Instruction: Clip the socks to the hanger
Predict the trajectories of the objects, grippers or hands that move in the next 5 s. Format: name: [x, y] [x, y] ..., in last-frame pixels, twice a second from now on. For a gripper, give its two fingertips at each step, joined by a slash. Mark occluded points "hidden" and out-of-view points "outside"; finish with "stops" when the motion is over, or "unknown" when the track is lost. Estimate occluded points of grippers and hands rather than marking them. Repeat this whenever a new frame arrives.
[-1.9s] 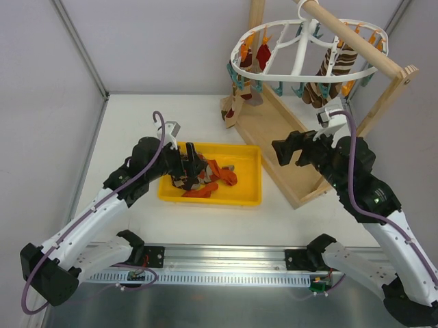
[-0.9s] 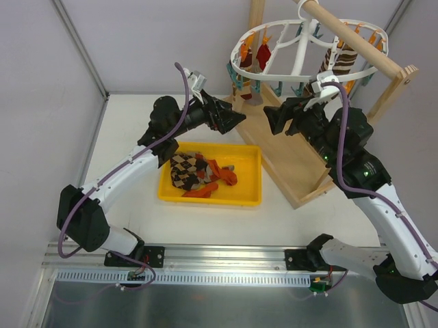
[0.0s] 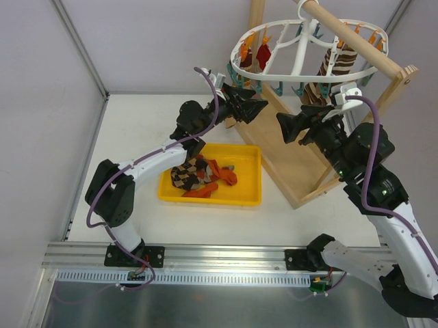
robot's left gripper: [255, 91]/[267, 100] [260, 86]/[266, 90] [259, 91]/[261, 93] [254, 93]/[256, 95] [252, 95]/[254, 96] [250, 97]/[252, 99] stops
robot's right gripper: [279, 113]/[302, 105] [279, 113]/[304, 105] [257, 102]/[279, 92] [237, 97]/[258, 86] [236, 95]/[256, 88] [234, 95]/[253, 89] [236, 92]/[251, 89] [232, 92]/[250, 89] [236, 90]/[248, 89] [233, 88]/[249, 88] [240, 86]/[245, 86]

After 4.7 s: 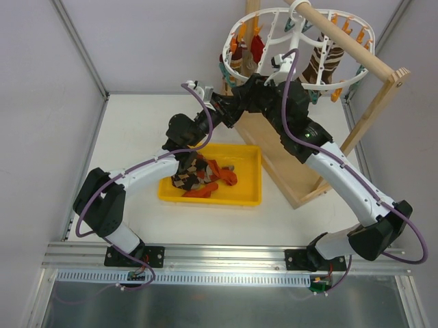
white round clip hanger: [299, 49] [303, 50] [314, 47] [313, 47] [313, 47] stops
beige and red argyle sock: [207, 171] [207, 171] [207, 171] [207, 171] [207, 171] [205, 170] [196, 157] [208, 167] [221, 184] [227, 186] [227, 186]
orange sock: [222, 173] [222, 173] [222, 173] [222, 173] [222, 173] [220, 170] [205, 156] [206, 156] hidden [206, 156] [206, 156]
robot's left gripper: [248, 97]/[251, 99] [246, 99]/[251, 103] [207, 120]/[222, 128] [193, 168]/[209, 169] [200, 169]/[212, 169] [208, 171]/[209, 171] [192, 137]/[193, 137] [207, 148]/[208, 148] [218, 173]/[225, 176] [205, 161]/[224, 167] [218, 167]/[232, 171]
robot's right gripper: [235, 87]/[247, 88] [242, 84]/[246, 85] [251, 78]/[256, 79] [250, 80]/[255, 80] [250, 81]/[255, 82] [251, 81]/[256, 81] [251, 81]/[257, 82] stops

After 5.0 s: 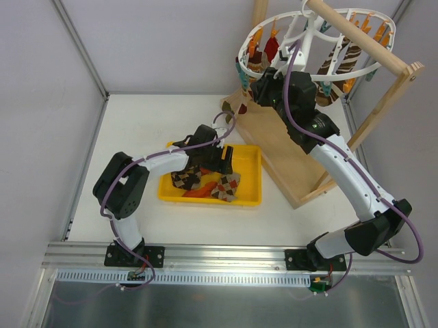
beige and red argyle sock: [227, 186] [227, 186] [227, 180] [226, 168] [225, 150] [236, 131] [235, 128] [237, 128] [237, 130] [237, 132] [241, 135]
robot's left gripper: [218, 168]/[232, 172] [221, 173]/[231, 174] [227, 173]/[227, 173] [225, 140]/[225, 140] [230, 123]/[231, 124] [237, 105]/[237, 105] [237, 100]/[237, 100] [242, 103]/[243, 103] [244, 104]/[244, 104] [244, 105]/[245, 105] [247, 108]/[248, 108]

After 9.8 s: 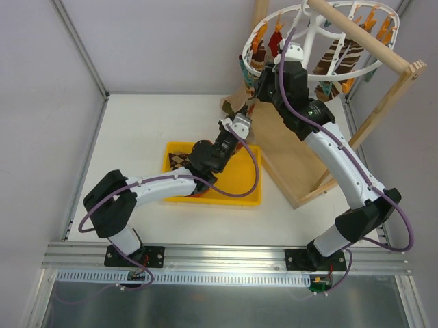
beige and red argyle sock: [242, 131] [248, 135] [249, 135] [246, 132] [250, 136] [244, 128] stops
robot's left gripper: [246, 105]/[247, 105] [247, 102]/[248, 102] [251, 104]/[251, 104] [252, 103]/[253, 104] [253, 103]/[254, 104] [251, 102]/[252, 102] [240, 98]/[241, 98] [238, 98]/[239, 98] [243, 104]/[244, 104] [241, 103]/[242, 104] [239, 102]/[240, 102]
robot's right gripper: [257, 83]/[262, 84] [258, 84]/[263, 84] [259, 84]/[264, 85] [258, 84]/[264, 85] [257, 83]/[263, 84] [247, 83]/[266, 87] [255, 87]/[277, 91] [258, 100]/[281, 98] [250, 112]/[271, 107] [273, 109]/[297, 105] [270, 91]/[293, 87]

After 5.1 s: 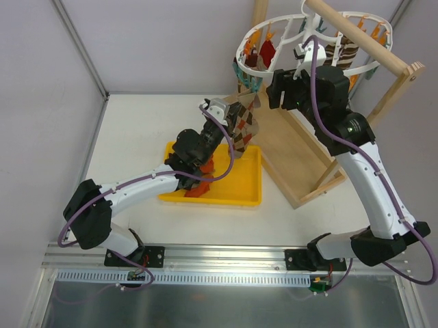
white round clip hanger: [313, 46] [312, 44] [311, 42] [310, 42] [307, 44] [309, 42] [309, 43] [308, 43] [307, 43] [305, 44] [303, 44]
beige and red argyle sock: [244, 126] [241, 122] [240, 119] [242, 117] [242, 113] [257, 111] [248, 115] [255, 113] [250, 116] [251, 118] [254, 121]
orange sock: [206, 156] [206, 156] [206, 156] [206, 156] [206, 156] [206, 156] [206, 156] [206, 156] [207, 155] [218, 164] [232, 176]
robot's left gripper: [239, 102]/[240, 102] [237, 100]/[238, 100] [236, 99]/[236, 99] [235, 98]/[236, 99] [232, 98]/[234, 99] [204, 106]/[227, 117] [184, 163]/[204, 166] [196, 167]/[214, 168] [203, 166]/[211, 165] [227, 169]/[228, 169] [220, 174]/[238, 180]
robot's right gripper: [269, 88]/[292, 84] [268, 85]/[287, 79] [260, 86]/[278, 80] [264, 74]/[277, 71] [268, 67]/[273, 66] [267, 74]/[273, 74] [268, 76]/[273, 76] [268, 79]/[274, 78] [269, 81]/[274, 80] [270, 83]/[276, 82] [273, 85]/[279, 85]

